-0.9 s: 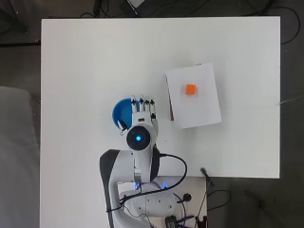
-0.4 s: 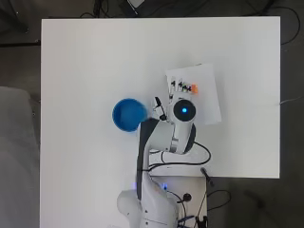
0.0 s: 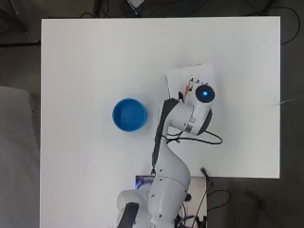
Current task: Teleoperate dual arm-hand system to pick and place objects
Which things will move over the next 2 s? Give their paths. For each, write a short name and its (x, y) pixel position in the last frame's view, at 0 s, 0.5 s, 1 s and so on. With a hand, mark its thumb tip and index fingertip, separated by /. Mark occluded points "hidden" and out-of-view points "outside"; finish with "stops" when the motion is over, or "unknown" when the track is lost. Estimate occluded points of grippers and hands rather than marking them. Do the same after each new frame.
orange cube: (190, 90) (169, 95) (131, 101) (124, 111) hidden
five-fingered robot hand: (180, 92)/(191, 79) (161, 97)/(170, 86) (124, 105)/(128, 90) (122, 98)/(119, 95) (114, 100)/(123, 79)

